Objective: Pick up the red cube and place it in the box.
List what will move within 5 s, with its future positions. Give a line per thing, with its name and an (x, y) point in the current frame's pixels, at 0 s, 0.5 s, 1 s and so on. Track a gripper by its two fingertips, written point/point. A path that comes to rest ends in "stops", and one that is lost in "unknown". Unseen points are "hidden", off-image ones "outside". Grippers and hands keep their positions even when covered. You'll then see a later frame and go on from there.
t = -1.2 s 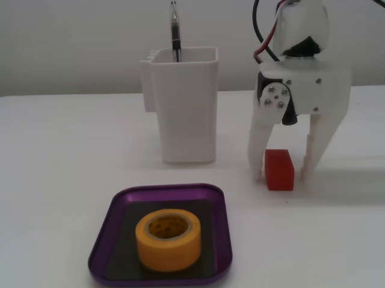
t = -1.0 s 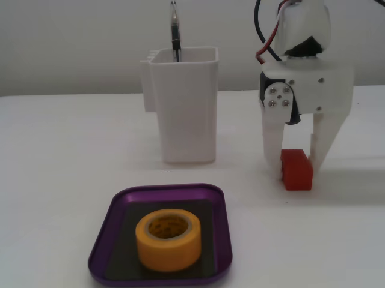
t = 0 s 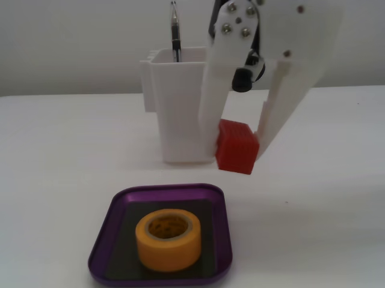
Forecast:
red block: (236, 147) (203, 165) (203, 182) (204, 193) (202, 198) (176, 194) stops
white robot gripper: (210, 155)/(256, 158) (183, 172)/(221, 178) (184, 186)/(221, 192) (184, 198)/(222, 203) (182, 202)/(220, 205) (153, 149)/(202, 155) outside (298, 86)/(344, 100) (317, 133)/(359, 148) (315, 136)/(349, 159) (319, 134)/(345, 155)

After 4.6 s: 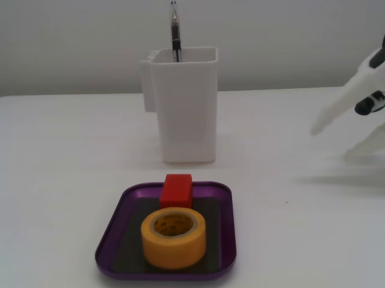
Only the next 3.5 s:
white robot gripper: (313, 133)/(346, 158) (321, 135)/(345, 154) (328, 136)/(343, 151) (336, 137)/(342, 147) stops

